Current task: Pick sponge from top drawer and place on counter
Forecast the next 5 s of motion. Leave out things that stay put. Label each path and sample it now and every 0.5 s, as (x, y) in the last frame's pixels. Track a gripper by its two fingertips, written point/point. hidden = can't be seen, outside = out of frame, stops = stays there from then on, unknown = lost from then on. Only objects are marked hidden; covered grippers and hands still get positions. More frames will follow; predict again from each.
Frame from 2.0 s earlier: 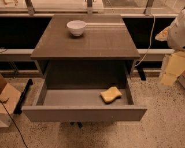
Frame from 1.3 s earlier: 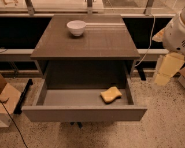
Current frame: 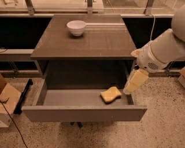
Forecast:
robot gripper: (126, 92)/(131, 54) (126, 94)/(131, 58) (124, 94)/(129, 59) (120, 94)/(126, 60) (114, 94)/(121, 63) (109, 95)/(115, 67) (107, 96)/(113, 70) (107, 98)/(113, 73) (107, 100)/(114, 76) (107, 102)/(114, 80) (106, 103)/(114, 85)

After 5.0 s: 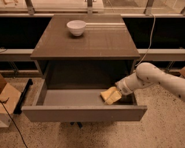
yellow sponge: (111, 95) (110, 96) (109, 97) (109, 95) (109, 92) (111, 76) (115, 55) (113, 43) (105, 40) (98, 40) (95, 41)
robot gripper: (106, 103)/(114, 85) (106, 103)/(111, 88) (105, 103)/(109, 91) (105, 101)/(108, 90) (107, 98)/(109, 86) (110, 81)/(112, 69) (116, 60)/(117, 46) (113, 48)/(115, 34) (105, 44)/(108, 32) (98, 44)/(101, 32) (94, 45)/(97, 35)

